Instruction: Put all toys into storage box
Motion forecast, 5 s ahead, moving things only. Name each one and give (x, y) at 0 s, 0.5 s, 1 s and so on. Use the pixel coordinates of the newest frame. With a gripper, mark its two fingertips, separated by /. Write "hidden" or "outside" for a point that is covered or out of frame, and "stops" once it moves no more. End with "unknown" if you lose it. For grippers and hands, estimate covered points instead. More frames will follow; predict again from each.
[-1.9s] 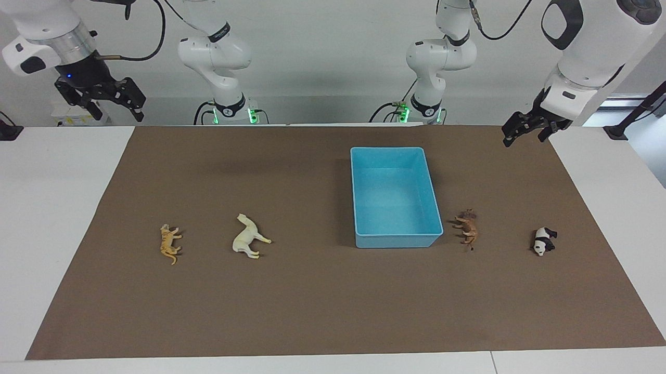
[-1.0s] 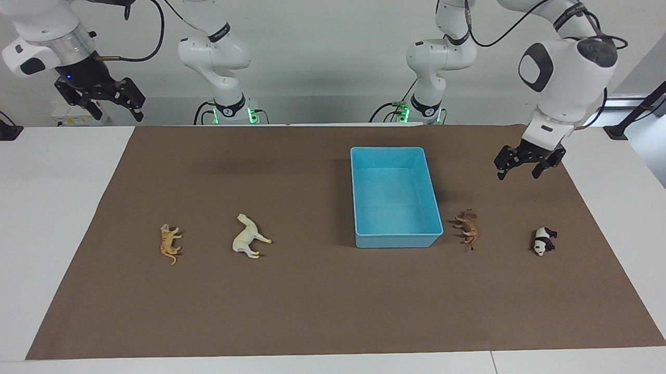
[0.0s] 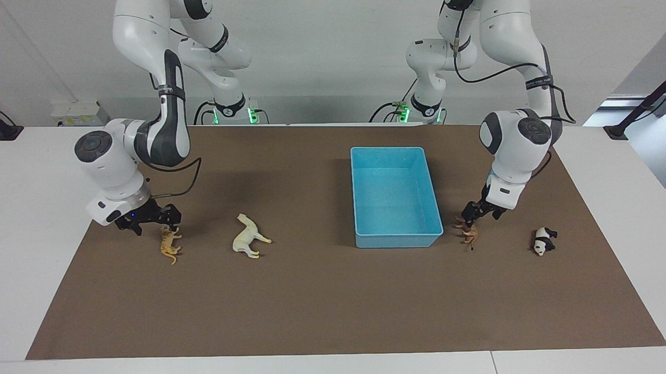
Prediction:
orange toy tiger: (169, 242) (168, 242) (168, 244) (165, 245) (147, 227) (215, 197) (316, 164) (383, 169) (397, 197) (396, 209) (396, 209)
brown toy lion: (467, 228) (470, 229) (472, 229) (457, 206) (397, 209) (373, 214) stops
robot's left gripper: (470, 226)/(495, 218) (458, 231)/(483, 224) (468, 231)/(479, 228) (467, 209)/(477, 205) (400, 188)/(416, 181) (417, 193)/(445, 182) (517, 207)/(546, 199) (553, 213)/(584, 213) (547, 235)/(578, 238) (536, 242)/(566, 244) (534, 243)/(556, 244)
robot's right gripper: (141, 234)/(174, 230) (150, 241)/(181, 236) (156, 243)/(181, 239) (160, 243)/(178, 240) (142, 228)/(163, 225) (160, 187)/(184, 186) (301, 154)/(324, 154) (382, 169)/(401, 169) (375, 175)/(407, 177) (298, 213)/(331, 222) (230, 243)/(259, 256)

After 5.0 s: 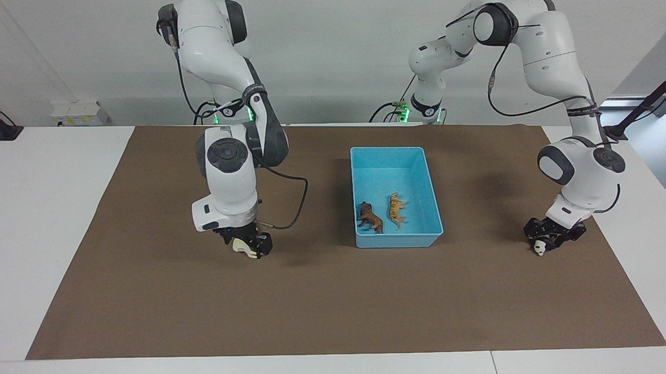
orange toy tiger: (396, 209) (396, 209) (396, 209) (394, 207) (392, 206) (385, 204) (385, 204) (385, 204) (381, 205) stops
cream toy horse: (248, 237) (248, 239) (249, 240) (255, 224) (262, 207) (275, 190) (357, 161) (400, 173) (401, 184) (402, 192) (402, 192)
black and white toy panda: (543, 241) (549, 240) (554, 219) (493, 215) (427, 213) (415, 215) stops
robot's left gripper: (533, 242)/(558, 244) (538, 244)/(554, 243) (551, 223)/(566, 218) (459, 204)/(475, 197) (415, 193)/(435, 186) (426, 191)/(453, 181) (508, 174)/(540, 168) (515, 141)/(549, 134) (505, 146)/(538, 140) (503, 146)/(536, 141) (505, 151)/(538, 146)
robot's right gripper: (229, 243)/(258, 256) (229, 240)/(256, 251) (236, 244)/(257, 252) (243, 246)/(257, 251) (249, 222)/(265, 227) (262, 193)/(279, 198) (344, 166)/(362, 169) (388, 181)/(405, 181) (381, 175)/(413, 178) (287, 195)/(324, 202) (199, 220)/(237, 224)

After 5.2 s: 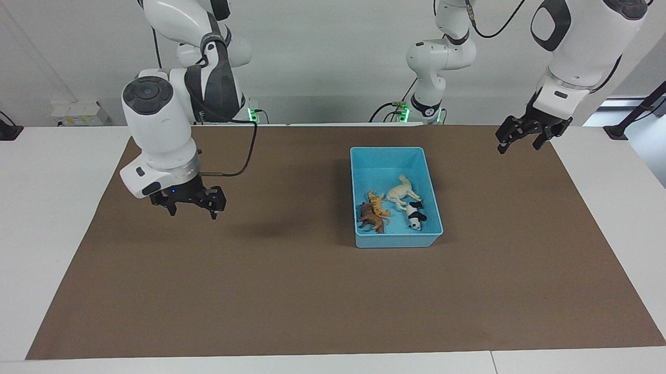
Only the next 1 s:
robot's right gripper: (175, 213)/(213, 217) (130, 181)/(170, 182) (120, 131)/(158, 131)

